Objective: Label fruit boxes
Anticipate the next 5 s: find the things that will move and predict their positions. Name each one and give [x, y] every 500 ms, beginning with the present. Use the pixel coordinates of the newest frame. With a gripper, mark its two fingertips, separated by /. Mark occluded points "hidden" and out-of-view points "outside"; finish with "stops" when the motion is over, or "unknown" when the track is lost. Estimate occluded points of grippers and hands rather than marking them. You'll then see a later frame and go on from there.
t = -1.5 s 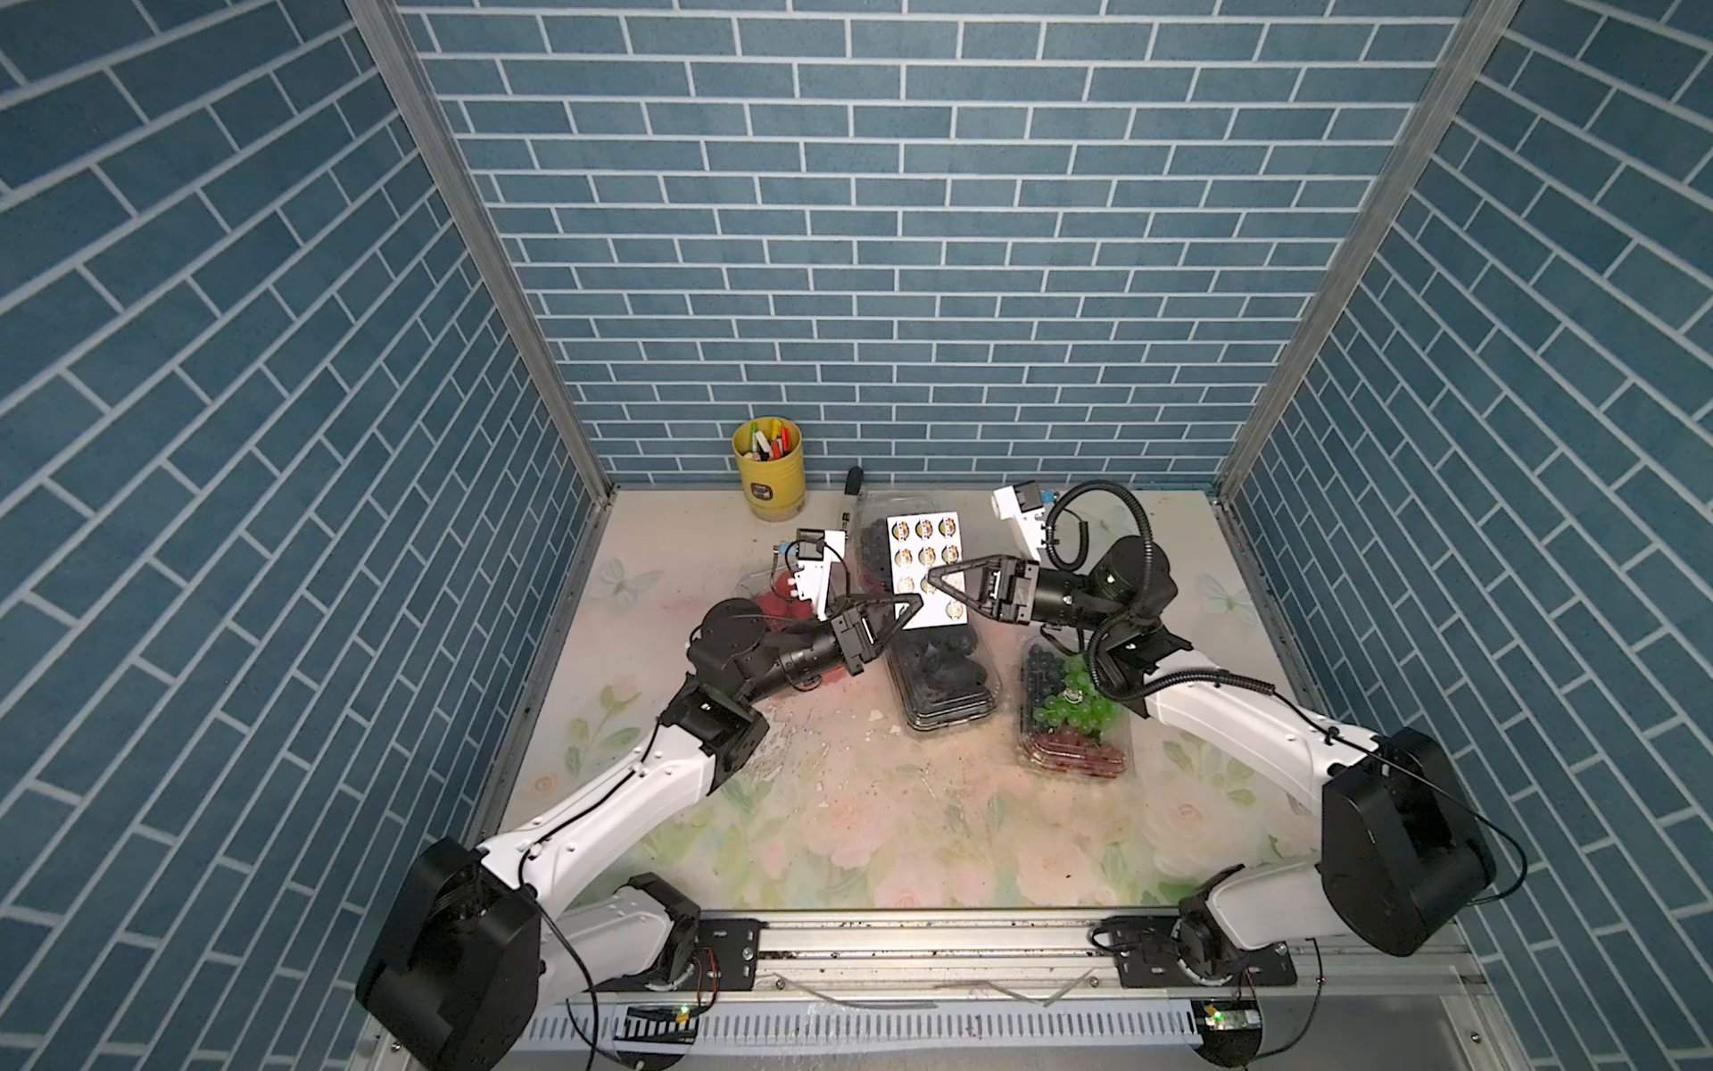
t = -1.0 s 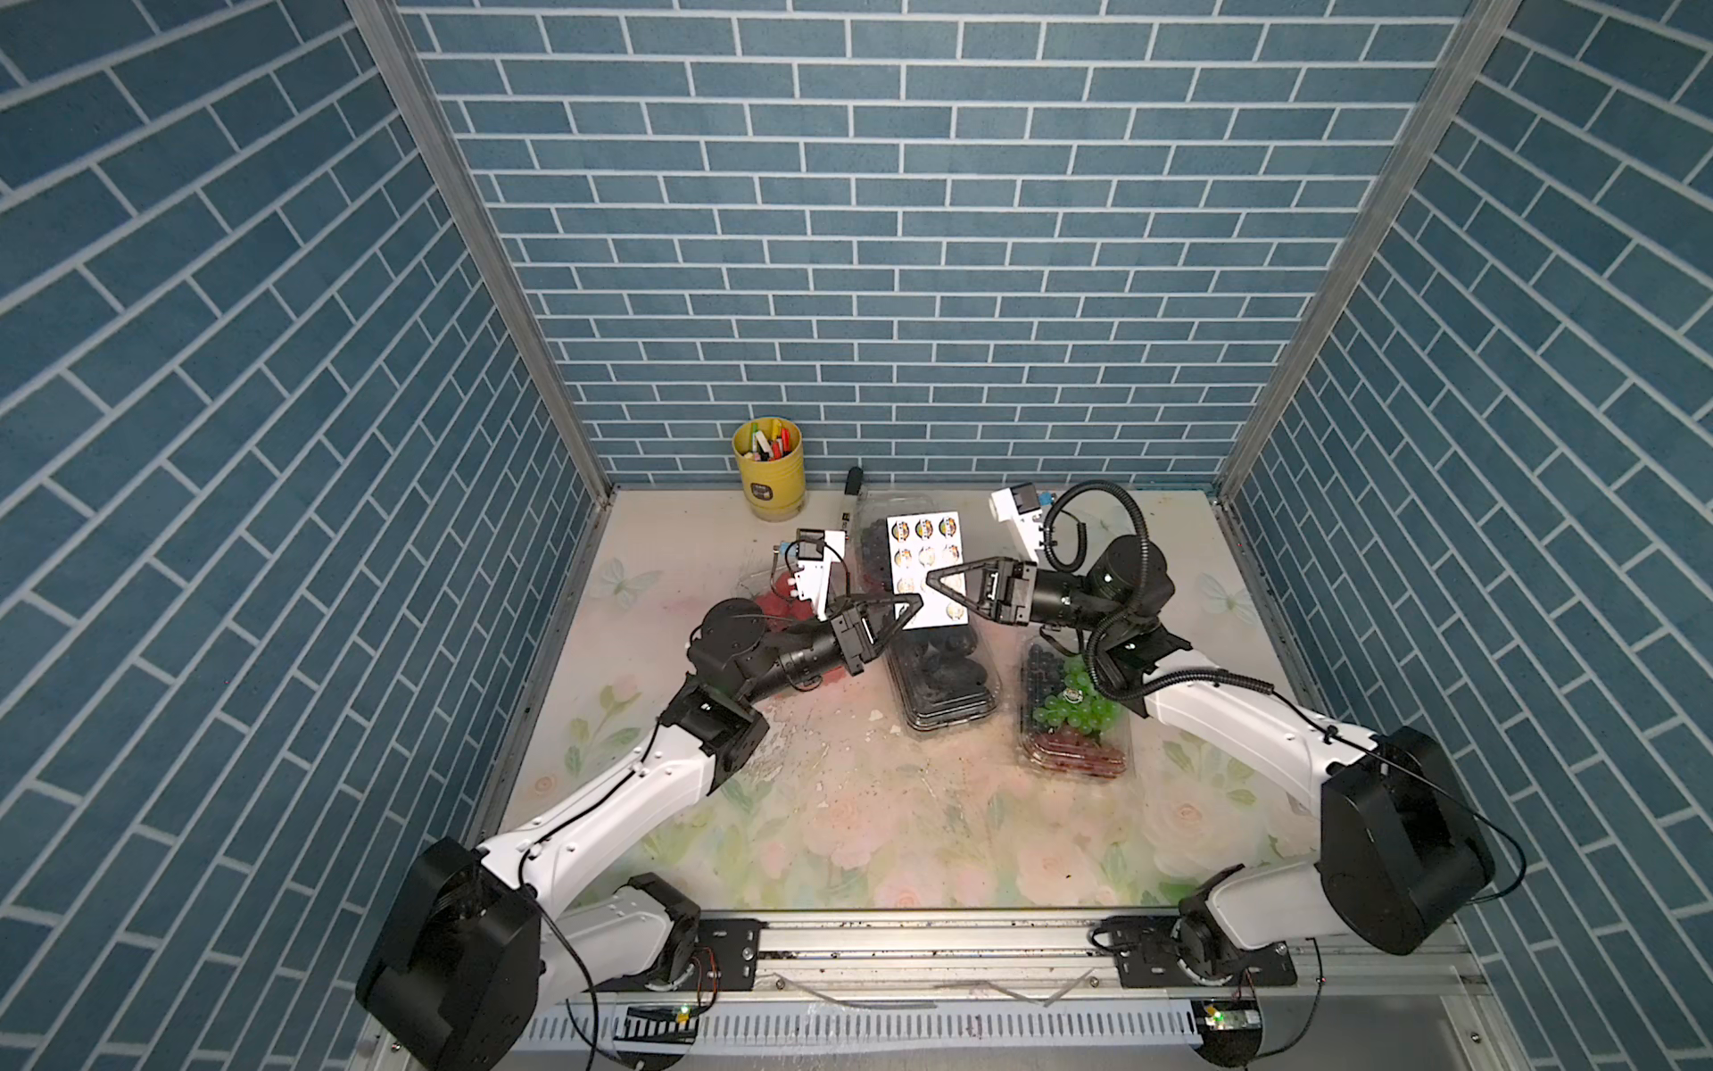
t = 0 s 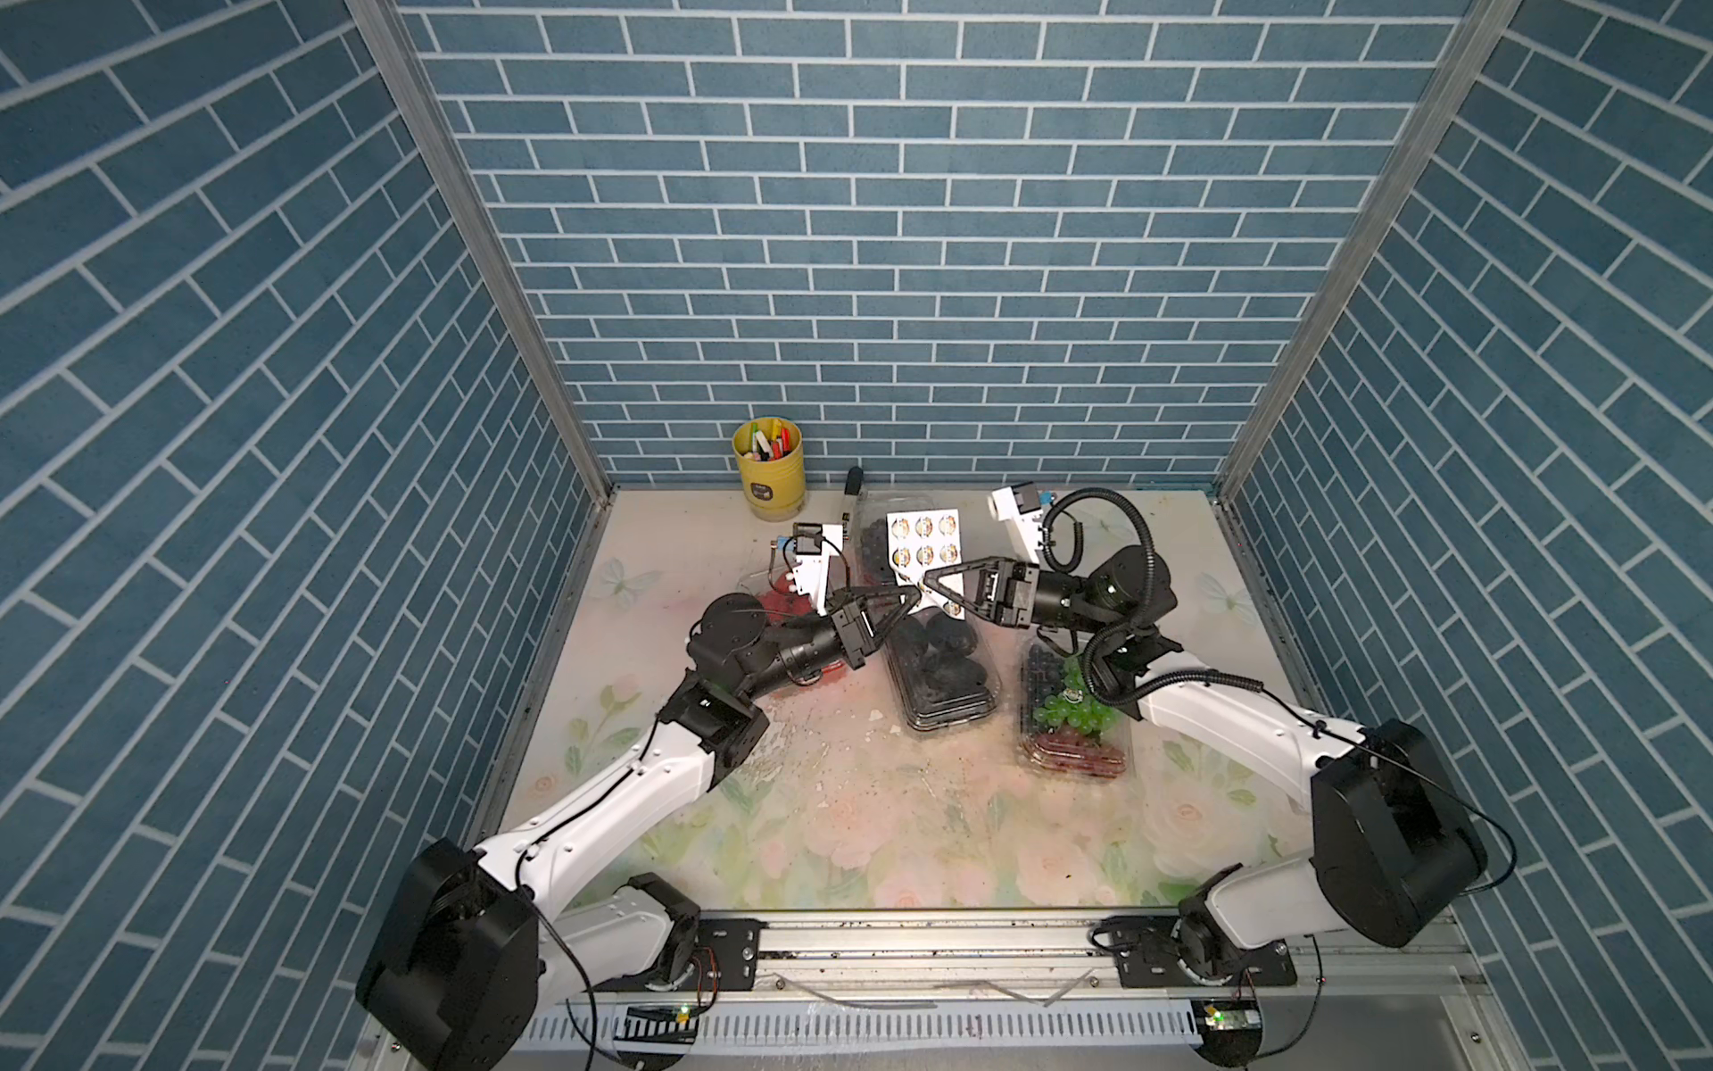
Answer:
white sticker sheet: [926, 560] [923, 560] [921, 560] [916, 565] [918, 570] [920, 575] [921, 578] [917, 580] [907, 584] stops
right gripper: [923, 573]/[923, 581] [921, 574]/[921, 582] [918, 576]/[918, 584] [910, 581]/[910, 589] [914, 581]/[914, 589] [918, 581]/[918, 589] [922, 581]/[922, 589] [936, 584]/[936, 592] [965, 593]/[964, 602] [949, 605]/[930, 628] [931, 607]/[909, 628]

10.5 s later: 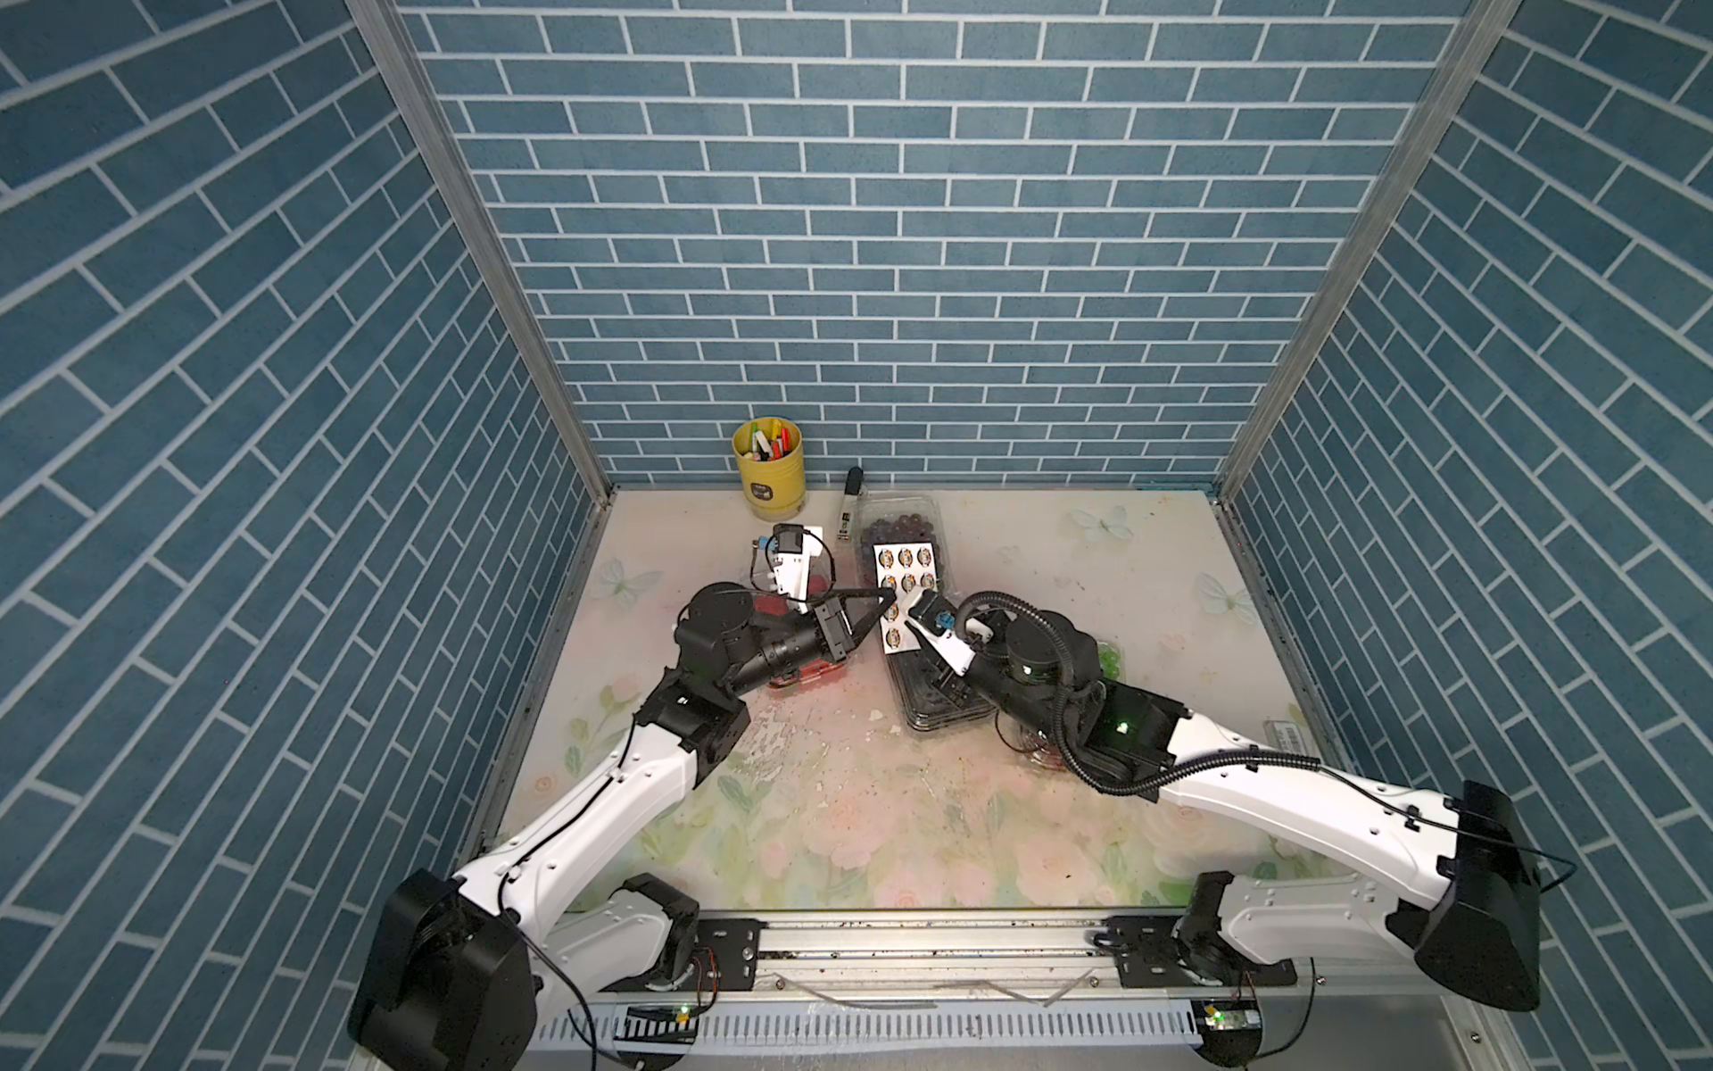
white sticker sheet: [907, 597] [907, 597] [900, 597] [892, 597] [891, 600] [891, 600] [891, 602] [891, 602] [885, 602] [859, 600] [834, 603]
left gripper: [894, 592]/[894, 600] [894, 592]/[894, 600] [886, 591]/[886, 599] [878, 589]/[878, 598] [878, 592]/[878, 600] [878, 592]/[878, 600] [878, 592]/[878, 600] [878, 592]/[878, 600] [871, 592]/[871, 600] [845, 592]/[845, 600] [820, 595]/[820, 603]
right gripper: [915, 613]/[910, 624] [913, 610]/[907, 621] [918, 609]/[913, 620] [924, 608]/[919, 619] [910, 610]/[905, 620] [899, 608]/[894, 616] [899, 608]/[894, 616] [899, 608]/[894, 616] [914, 610]/[910, 615] [953, 616]/[950, 621] [944, 639]/[941, 644]

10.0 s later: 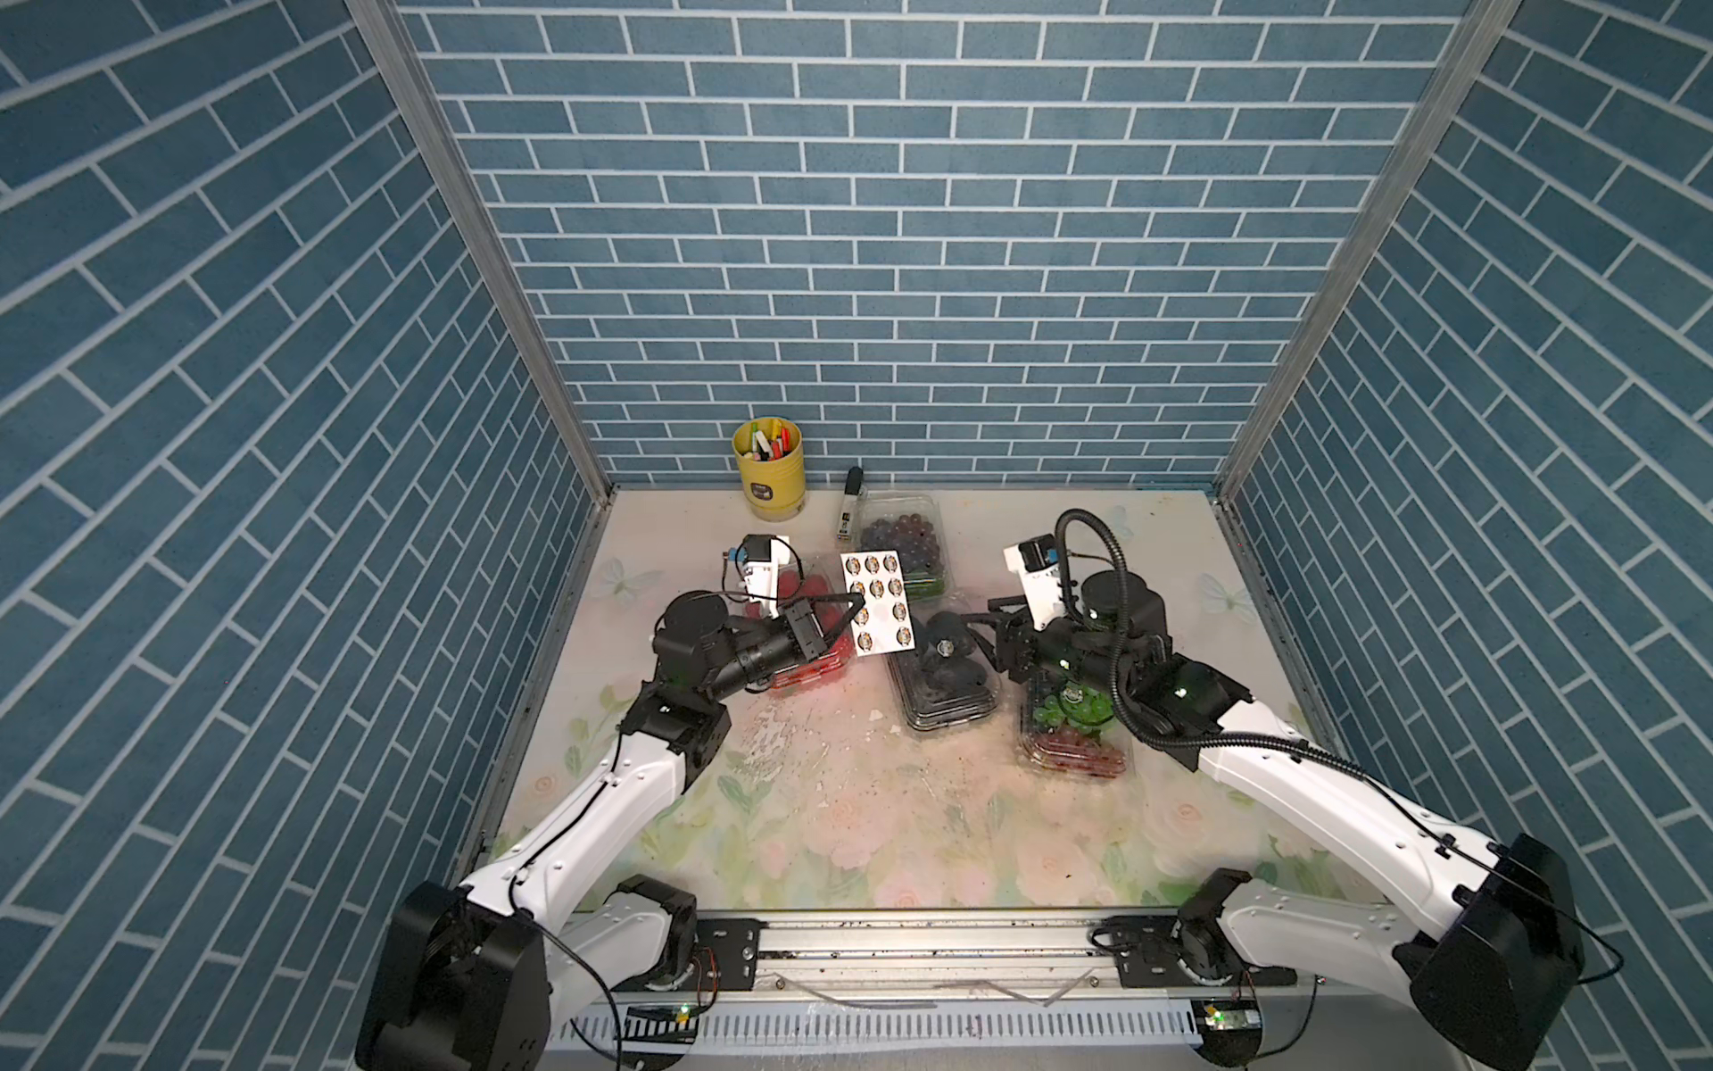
white sticker sheet: [878, 602] [918, 604] stops
left gripper: [865, 594]/[865, 602] [899, 596]/[899, 604] [910, 600]/[910, 608] stops
right gripper: [964, 616]/[966, 643] [971, 578]/[952, 595] [958, 576]/[947, 589] [939, 581]/[937, 592] [934, 578]/[931, 586] stops

